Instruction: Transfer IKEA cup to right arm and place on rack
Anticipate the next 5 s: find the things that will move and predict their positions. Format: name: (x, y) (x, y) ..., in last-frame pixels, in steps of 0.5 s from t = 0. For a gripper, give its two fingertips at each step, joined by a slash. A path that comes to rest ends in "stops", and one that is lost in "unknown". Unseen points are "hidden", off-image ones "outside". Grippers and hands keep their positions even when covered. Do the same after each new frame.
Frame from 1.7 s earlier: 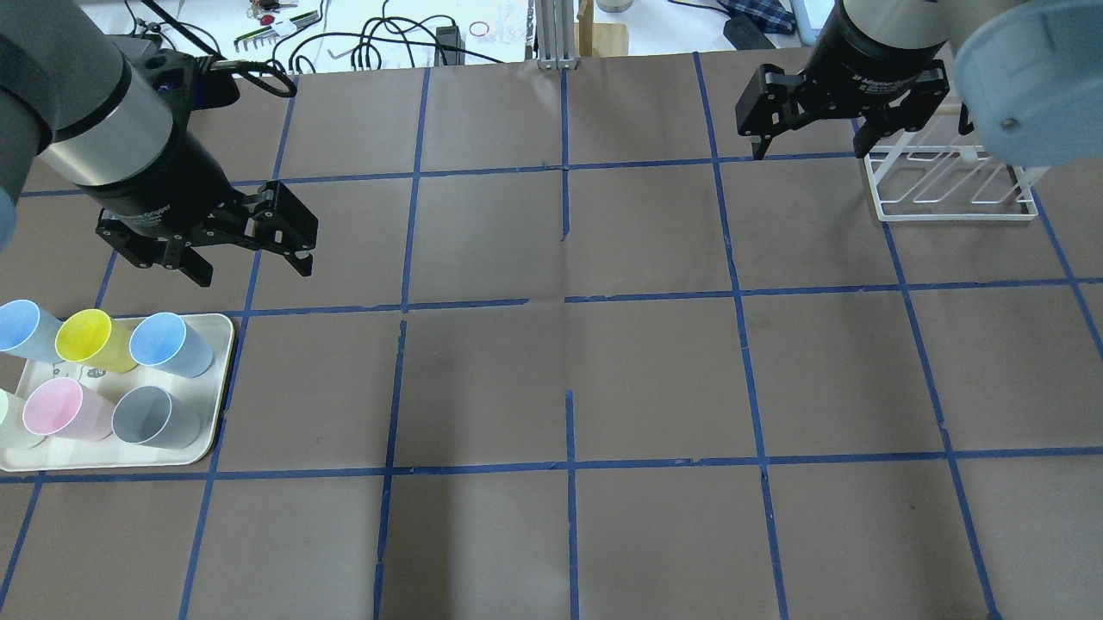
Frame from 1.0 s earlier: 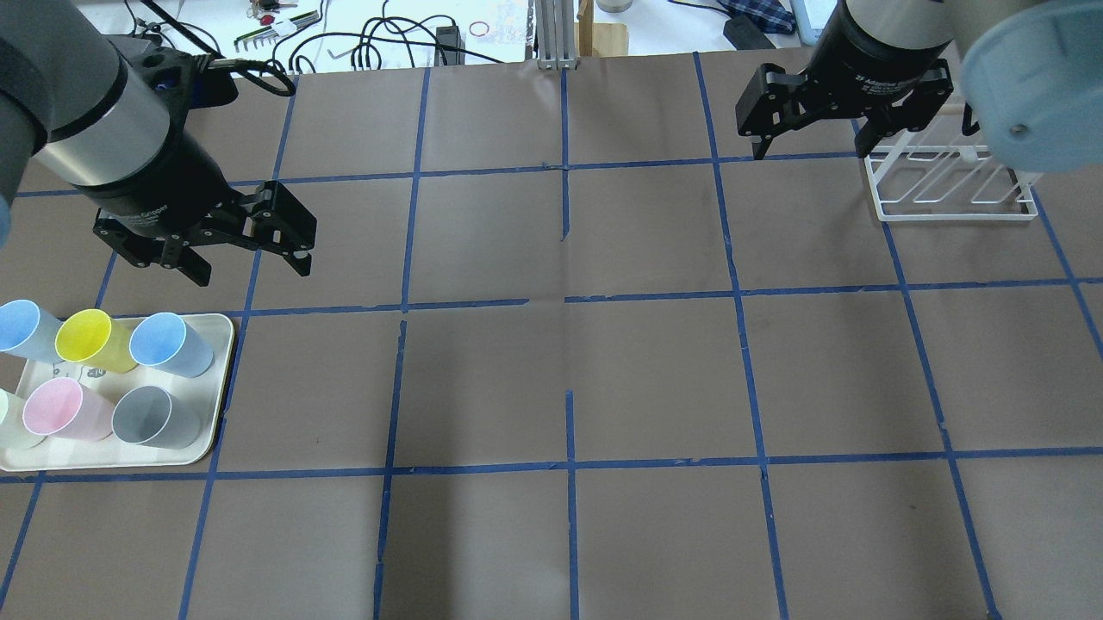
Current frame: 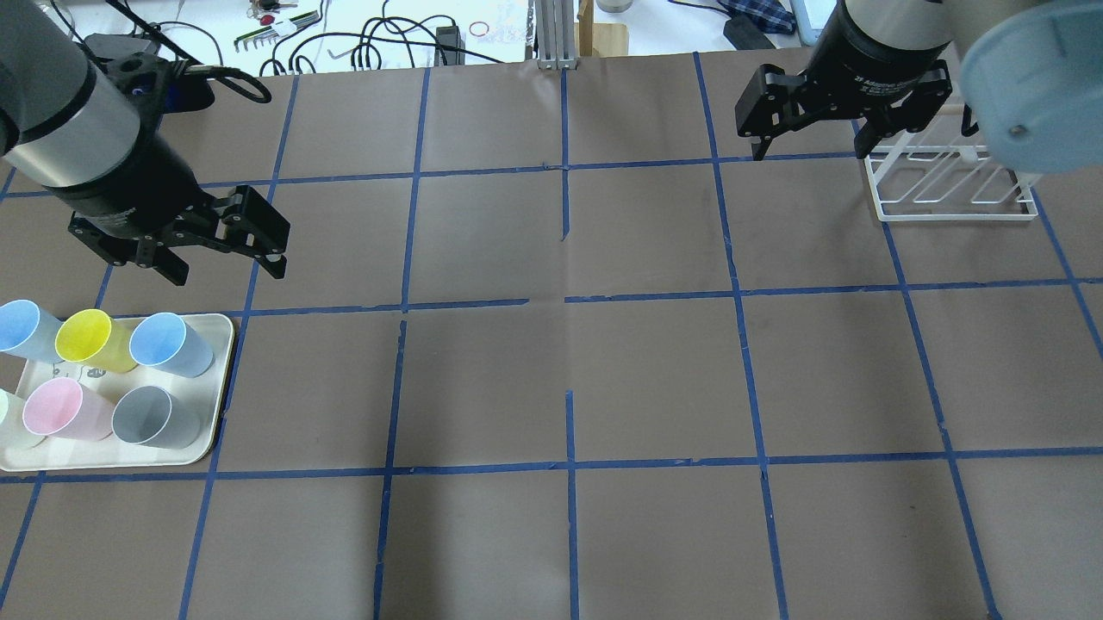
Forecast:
light blue cup: (171, 344) (171, 344) (171, 344) (171, 344) (171, 344) (171, 344) (171, 344) (171, 344) (175, 343) (179, 319) (242, 270)
robot's left gripper: (189, 277)/(279, 270) (113, 265)/(195, 267) (68, 257)/(133, 271) (79, 274)/(123, 291) (104, 297)/(143, 315) (123, 307)/(154, 324) (131, 313)/(161, 330) (138, 318)/(166, 334) (154, 328)/(159, 330) (153, 308)/(154, 308) (213, 264)/(214, 264)
robot's right gripper: (758, 152)/(852, 152) (758, 152)/(852, 152) (759, 152)/(853, 152) (760, 152)/(854, 152) (759, 152)/(853, 152) (759, 153)/(853, 152) (759, 153)/(853, 152) (775, 143)/(869, 143) (891, 119)/(984, 128) (964, 122)/(1034, 160) (938, 94)/(966, 171)

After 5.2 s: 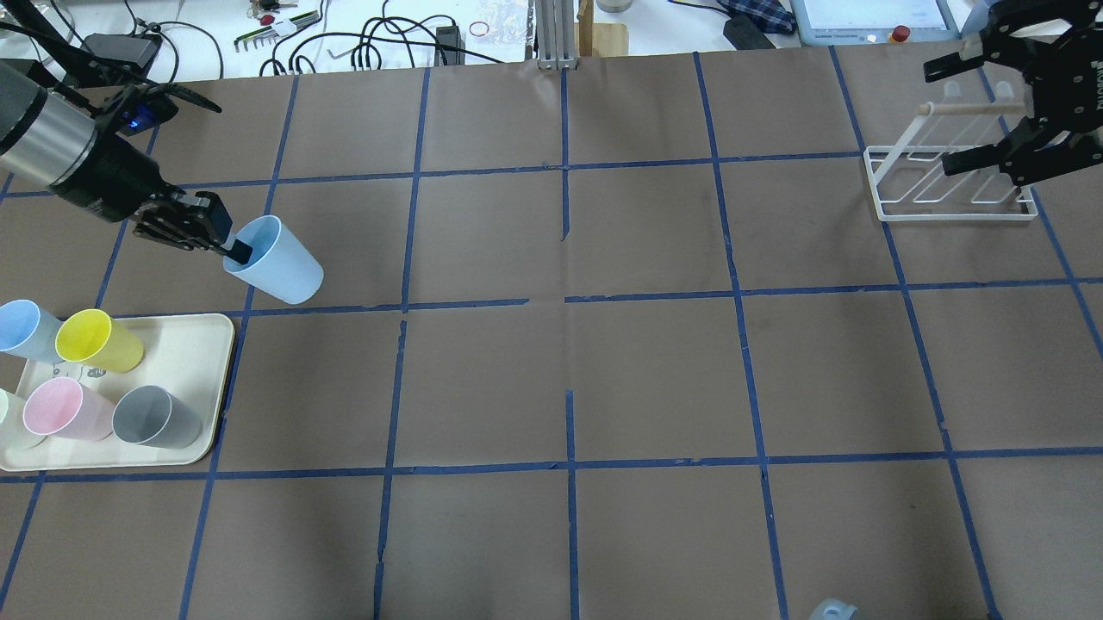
light blue cup: (276, 260) (387, 207) (489, 157) (548, 137) (563, 137) (575, 139) stops
robot's left gripper: (246, 257)/(248, 257) (355, 224)/(356, 222) (463, 190)/(464, 188) (527, 177)/(527, 175) (547, 182)/(547, 179) (560, 181)/(559, 178) (562, 190)/(562, 188) (563, 190)/(563, 188) (563, 189)/(563, 187) (562, 188)/(562, 186) (561, 213)/(555, 159)
robot's right gripper: (926, 77)/(942, 165) (883, 61)/(887, 168) (778, 76)/(793, 186) (691, 70)/(711, 184) (644, 82)/(668, 196) (624, 85)/(648, 198) (593, 78)/(617, 193) (590, 85)/(611, 189) (587, 92)/(607, 185) (586, 88)/(603, 173) (590, 85)/(606, 167)

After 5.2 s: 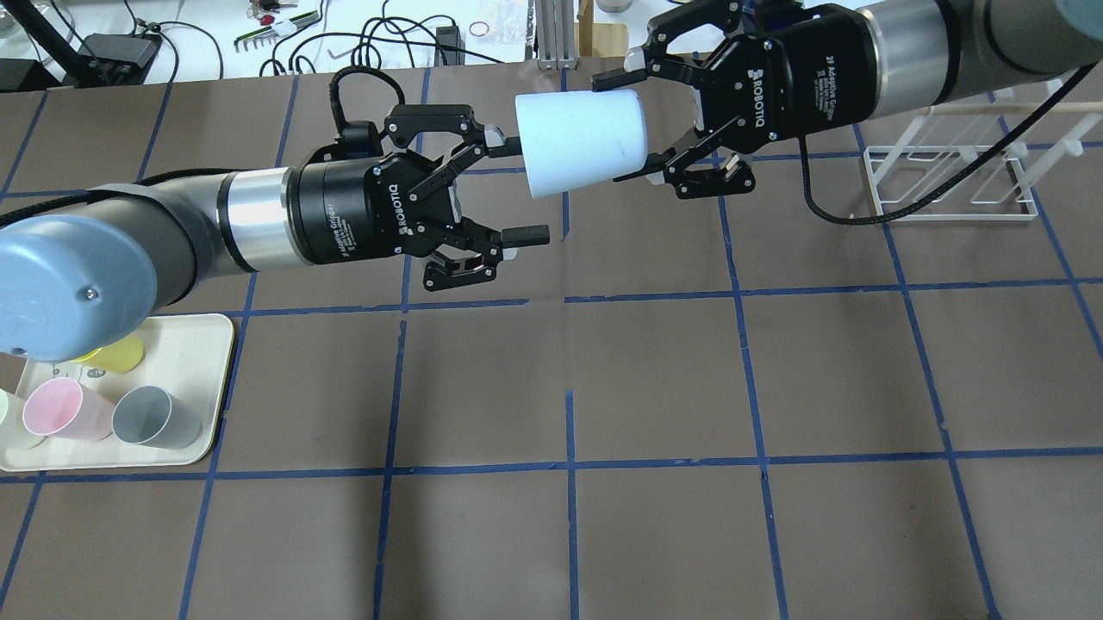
light blue cup: (581, 141) (624, 127) (698, 185) (802, 166) (906, 147) (956, 141) (962, 146) (967, 152) (962, 163) (957, 174) (957, 176)
robot's left gripper: (556, 219)/(550, 158) (476, 261)/(492, 172) (318, 276)/(377, 225) (172, 276)/(261, 252) (202, 305)/(294, 297) (224, 305)/(315, 301) (225, 295)/(316, 290) (225, 293)/(316, 287) (225, 292)/(316, 286) (229, 289)/(320, 282) (238, 282)/(327, 273)
robot's right gripper: (591, 84)/(607, 166) (635, 63)/(649, 144) (696, 141)/(730, 190) (789, 150)/(837, 165) (884, 130)/(941, 127) (949, 129)/(1008, 125) (956, 136)/(1012, 133) (939, 136)/(997, 133) (921, 126)/(996, 123) (881, 110)/(962, 101) (793, 143)/(886, 133)

